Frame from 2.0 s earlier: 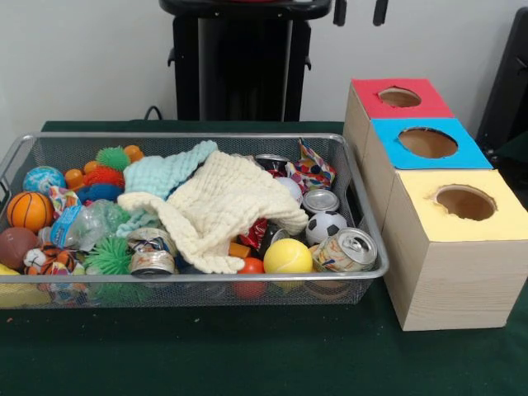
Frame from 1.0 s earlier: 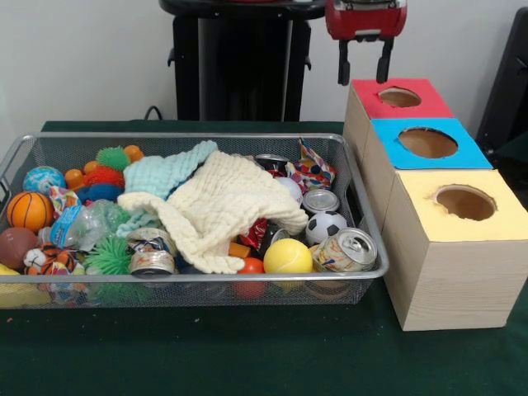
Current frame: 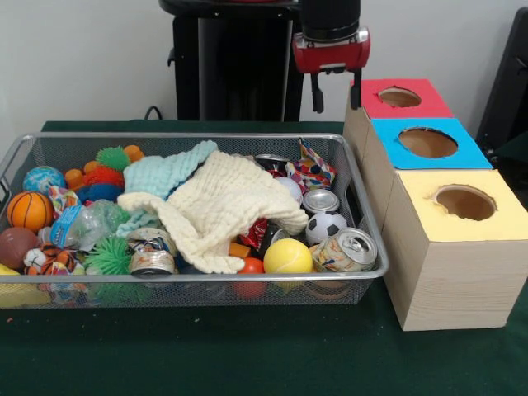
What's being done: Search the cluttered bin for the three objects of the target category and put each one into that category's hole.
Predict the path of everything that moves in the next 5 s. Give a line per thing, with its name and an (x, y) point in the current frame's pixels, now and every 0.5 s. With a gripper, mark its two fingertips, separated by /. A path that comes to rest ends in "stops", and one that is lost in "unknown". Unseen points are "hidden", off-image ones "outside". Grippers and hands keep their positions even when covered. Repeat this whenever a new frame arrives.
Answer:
robot gripper: (318, 111)/(356, 108) (307, 116)/(342, 111) (312, 129)/(346, 124) (306, 137)/(340, 132) (309, 137)/(341, 132) (319, 133)/(349, 127) (316, 110)/(348, 104) (313, 91)/(346, 85) (310, 89)/(343, 84) (307, 102)/(339, 96) (307, 114)/(340, 107)

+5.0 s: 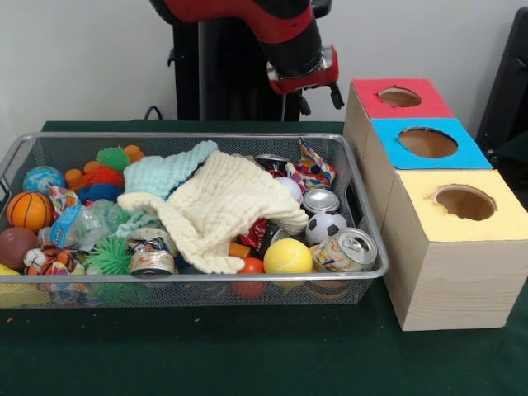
crumpled polka-dot paper: (311, 170) (311, 170) (311, 170) (311, 170) (311, 170) (311, 171) (311, 172) (312, 171) (312, 170) (309, 171) (316, 135)
robot gripper: (307, 114)/(340, 107) (306, 106)/(340, 98) (296, 113)/(331, 105) (287, 153)/(324, 144) (290, 167)/(326, 156) (279, 179)/(316, 172) (283, 176)/(317, 169) (290, 175)/(321, 165) (303, 171)/(326, 161) (318, 165)/(328, 160) (322, 125)/(332, 121)

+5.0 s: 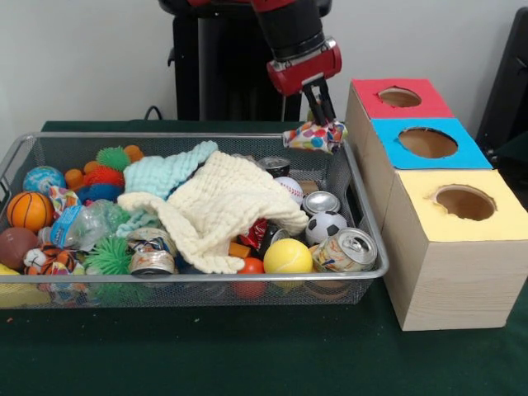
crumpled polka-dot paper: (316, 135) (322, 111) (320, 97) (318, 81) (319, 70) (328, 60) (363, 56) (406, 68) (411, 75) (418, 73) (446, 86)
robot gripper: (322, 125)/(332, 121) (328, 100)/(338, 96) (326, 86)/(336, 82) (323, 69)/(333, 66) (325, 57)/(336, 54) (335, 48)/(346, 45) (370, 45)/(380, 42) (416, 59)/(426, 56) (420, 66)/(431, 64) (430, 65)/(441, 63) (459, 77)/(471, 76)

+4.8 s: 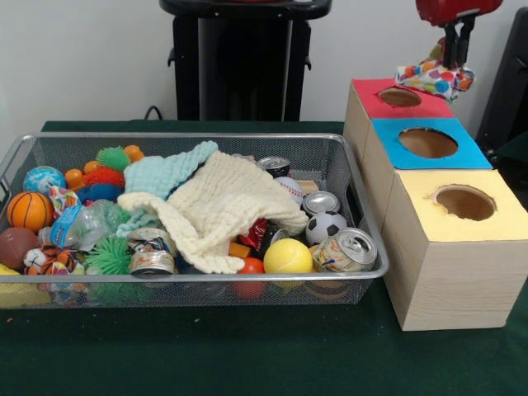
crumpled polka-dot paper: (436, 77) (460, 100) (473, 118) (478, 122) (488, 110) (503, 74) (504, 54) (487, 62) (477, 81) (479, 104) (491, 114)
robot gripper: (449, 68)/(460, 66) (474, 92)/(486, 90) (486, 112)/(497, 111) (490, 124)/(502, 123) (502, 112)/(514, 111) (520, 70)/(526, 69) (525, 49)/(526, 48) (503, 57)/(514, 56) (490, 74)/(504, 74) (492, 97)/(506, 97) (507, 108)/(520, 108)

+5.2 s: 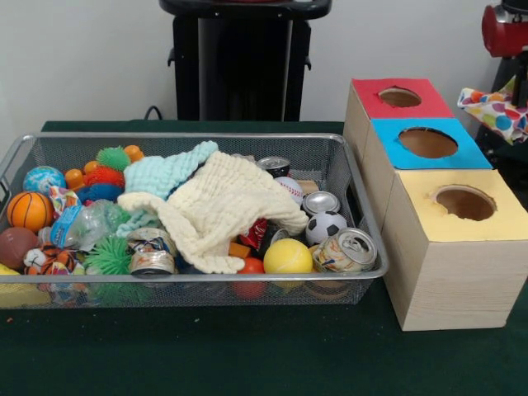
crumpled polka-dot paper: (500, 112) (502, 109) (494, 94) (490, 97) (484, 115) (480, 130) (465, 162) (448, 180) (452, 180) (456, 178) (458, 173)
robot gripper: (518, 106)/(526, 106) (520, 103)/(526, 103) (510, 90)/(524, 90) (505, 94)/(520, 94) (499, 111)/(514, 111) (494, 125)/(509, 125) (477, 156)/(491, 155) (458, 175)/(472, 174) (461, 178)/(475, 177) (468, 179)/(482, 179) (474, 175)/(487, 174)

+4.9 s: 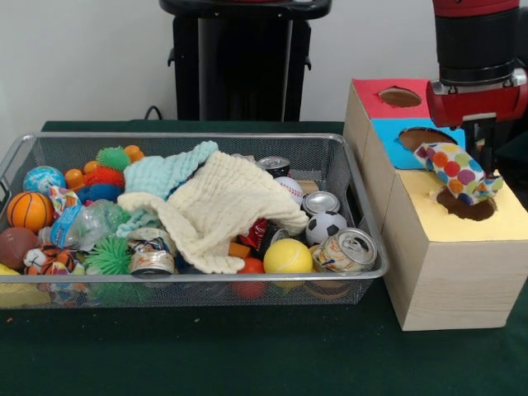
crumpled polka-dot paper: (458, 173) (458, 173) (459, 177) (461, 179) (457, 183) (446, 186) (450, 187) (454, 188) (456, 191) (452, 196) (449, 207)
robot gripper: (474, 175)/(487, 174) (474, 178)/(487, 177) (474, 185)/(488, 183) (478, 186)/(491, 185) (473, 184)/(487, 183) (455, 191)/(469, 189) (456, 194)/(470, 192) (460, 195)/(475, 193) (461, 199)/(475, 197) (458, 211)/(469, 209) (458, 227)/(467, 224)

